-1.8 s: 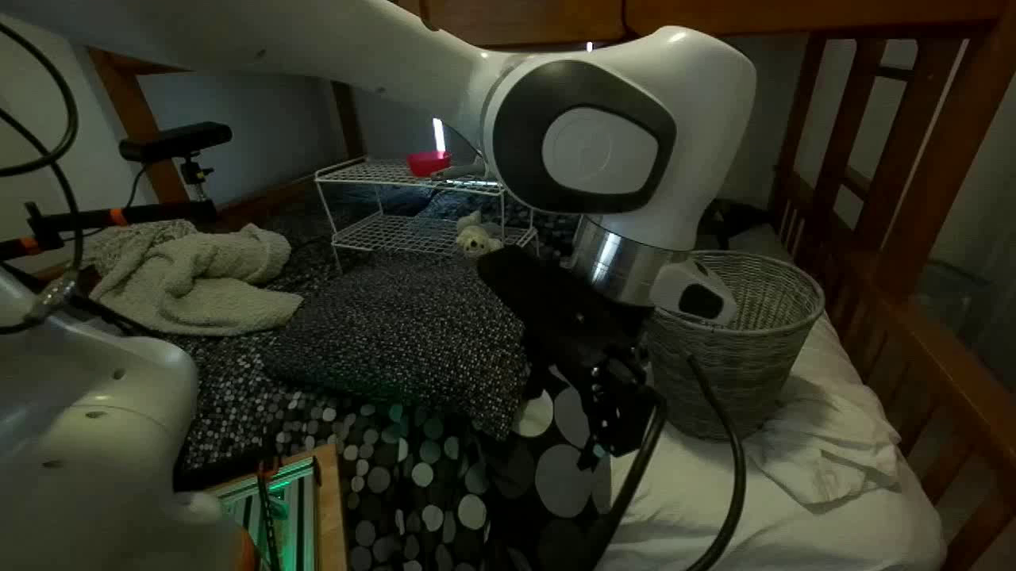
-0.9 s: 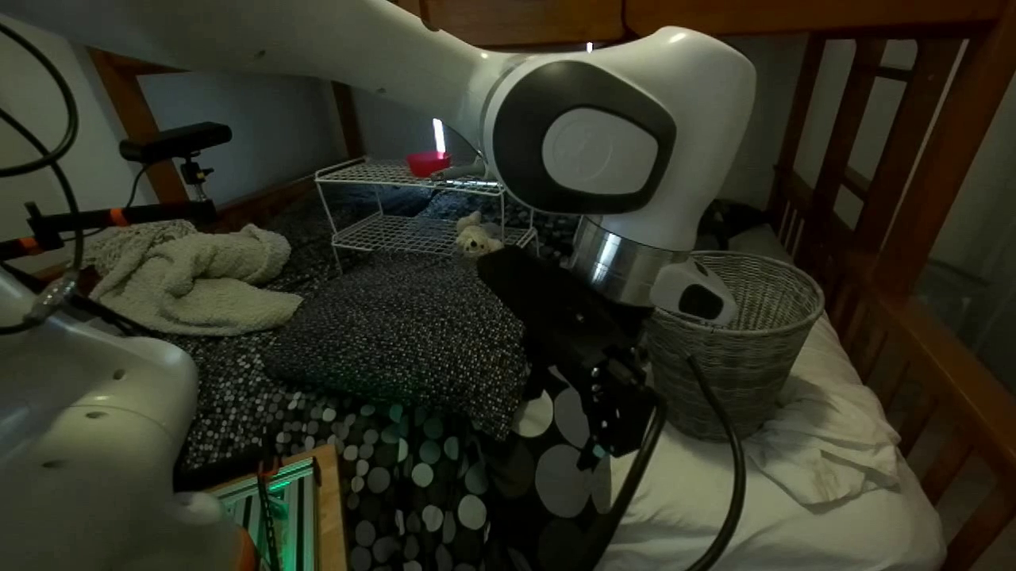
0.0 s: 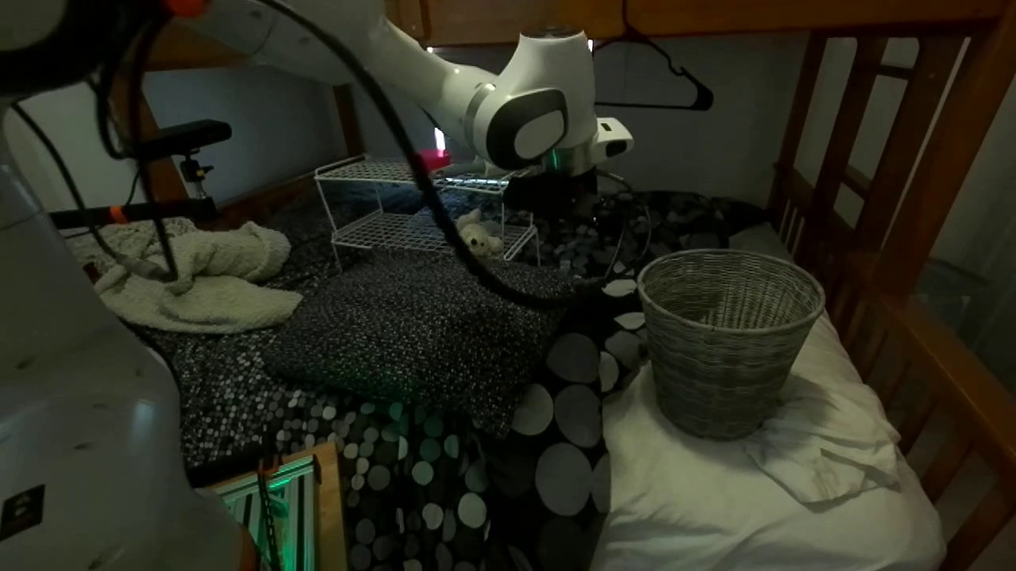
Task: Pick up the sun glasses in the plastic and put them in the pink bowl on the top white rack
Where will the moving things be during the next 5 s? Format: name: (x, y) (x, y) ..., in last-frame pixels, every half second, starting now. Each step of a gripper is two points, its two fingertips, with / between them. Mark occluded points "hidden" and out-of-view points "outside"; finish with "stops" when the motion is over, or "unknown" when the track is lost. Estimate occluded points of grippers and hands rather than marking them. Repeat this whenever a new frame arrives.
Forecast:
gripper: (602, 251)/(557, 239) (607, 248)/(564, 239) (586, 245)/(549, 235) (583, 267)/(550, 257) (571, 288)/(540, 277) (559, 305)/(542, 299) (559, 282)/(559, 282) (575, 245)/(575, 245) (577, 223)/(576, 223) (580, 219)/(580, 219) (587, 206)/(587, 206)

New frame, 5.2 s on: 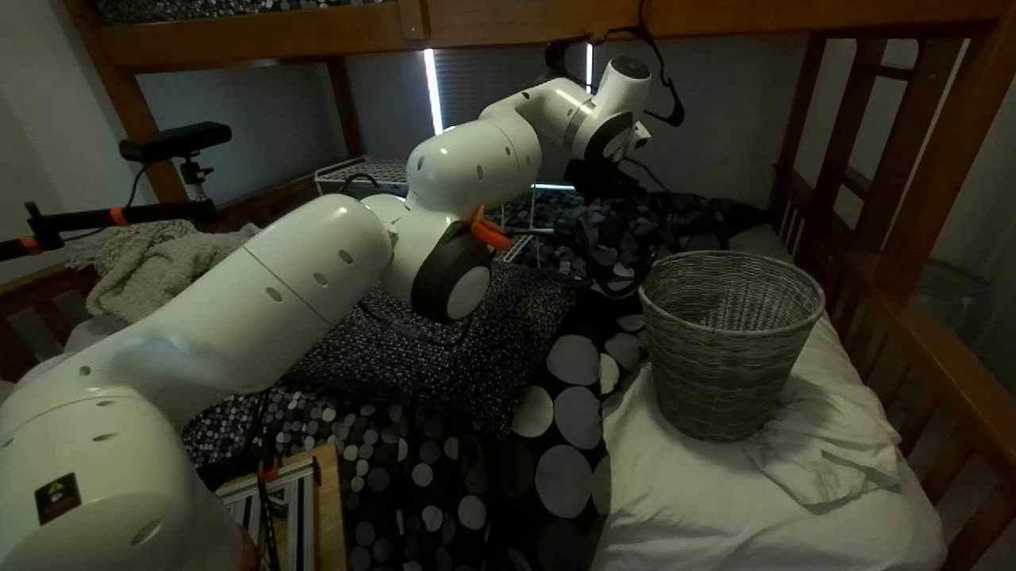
sunglasses in clear plastic bag: (592, 238) (564, 245) (557, 237) (562, 228) (571, 230) (584, 234) (595, 239) (611, 236) (619, 215) (622, 204) (597, 160)
black clothes hanger: (621, 67) (616, 69) (603, 58) (595, 49) (599, 54) (608, 62) (612, 65) (626, 70) (640, 73) stops
gripper: (587, 205)/(587, 205) (560, 217)/(560, 217) (548, 212)/(548, 212) (560, 189)/(560, 189) (577, 201)/(577, 201) (583, 209)/(583, 209) (595, 208)/(594, 208) (607, 207)/(606, 207) (621, 177)/(621, 177) (622, 165)/(621, 165) (600, 131)/(600, 131)

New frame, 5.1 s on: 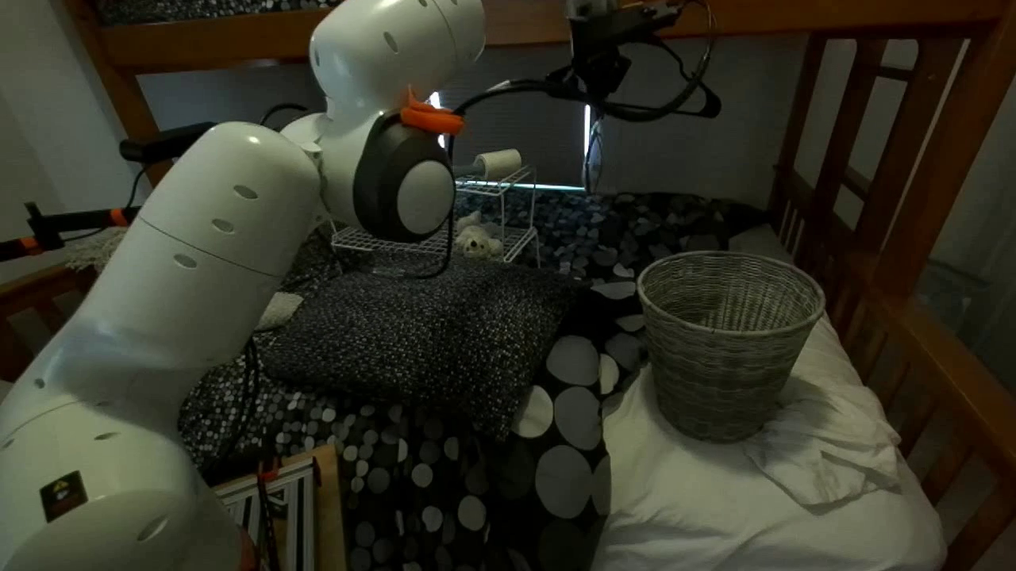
sunglasses in clear plastic bag: (594, 154) (589, 103) (559, 72) (557, 79) (528, 113) (508, 133) (500, 140) (485, 133) stops
black clothes hanger: (635, 73) (631, 73) (610, 63) (616, 67) (633, 72) stops
gripper: (598, 121)/(598, 121) (584, 61)/(583, 61) (562, 17)/(561, 17) (559, 34)/(558, 35) (527, 72)/(526, 72) (500, 94)/(499, 94) (493, 107)/(493, 108) (476, 95)/(476, 95) (468, 90)/(467, 90) (474, 91)/(474, 92) (478, 91)/(477, 92)

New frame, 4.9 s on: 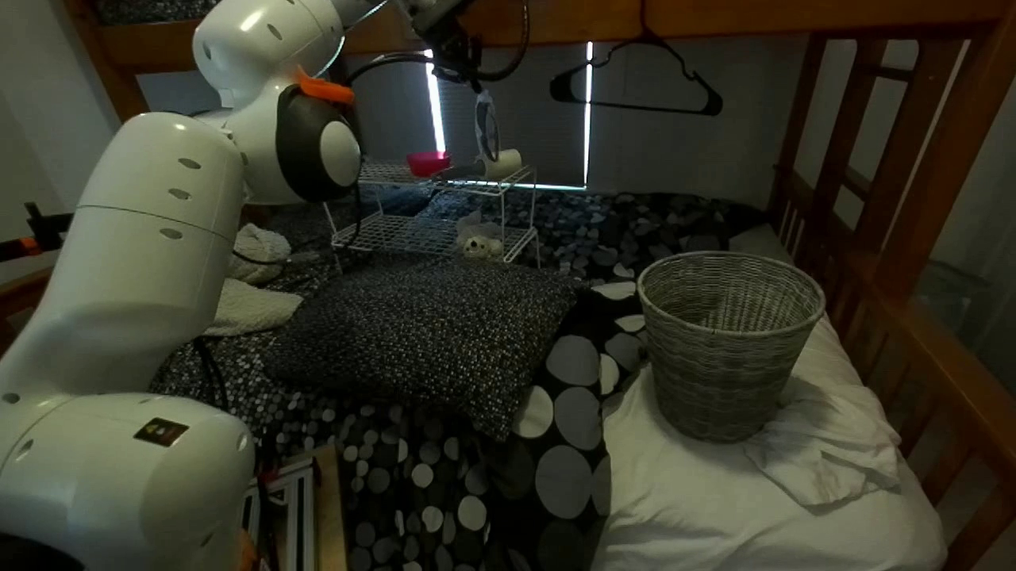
sunglasses in clear plastic bag: (486, 125) (483, 127) (456, 134) (449, 146) (447, 148) (436, 133) (414, 112) (415, 121) (421, 134) (425, 142) (415, 205)
gripper: (480, 92)/(479, 92) (475, 91)/(474, 91) (458, 102)/(458, 102) (445, 112)/(445, 112) (444, 114)/(443, 114) (420, 82)/(420, 82) (404, 74)/(403, 74) (408, 91)/(408, 91) (418, 98)/(418, 98) (431, 112)/(420, 117) (444, 109)/(416, 123)

